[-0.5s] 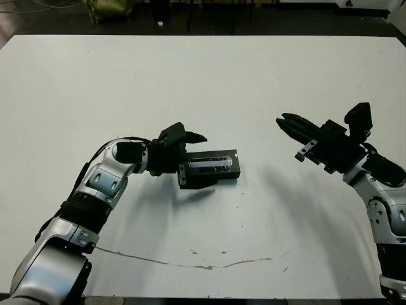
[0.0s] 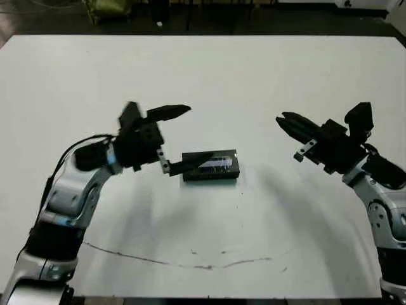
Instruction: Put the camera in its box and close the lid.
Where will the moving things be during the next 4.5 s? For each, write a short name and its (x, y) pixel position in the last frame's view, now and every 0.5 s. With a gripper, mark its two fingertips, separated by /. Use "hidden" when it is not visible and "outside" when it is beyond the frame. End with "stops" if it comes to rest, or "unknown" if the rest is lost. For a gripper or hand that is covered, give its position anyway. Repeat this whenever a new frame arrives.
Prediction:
left gripper: (191, 108)/(214, 153) (200, 121)/(216, 148) (209, 133)/(218, 142) (215, 140)/(220, 141) (217, 141)/(223, 142) (208, 139)/(213, 140) (178, 120)/(183, 121) (126, 81)/(132, 81) (86, 65)/(93, 65) (87, 69)/(94, 69)
right gripper: (276, 118)/(282, 113) (276, 118)/(282, 113) (276, 118)/(282, 113) (276, 118)/(282, 113) (275, 118)/(282, 113) (276, 118)/(282, 113) (277, 117)/(283, 112) (287, 106)/(295, 103) (303, 94)/(313, 91) (306, 92)/(316, 90)

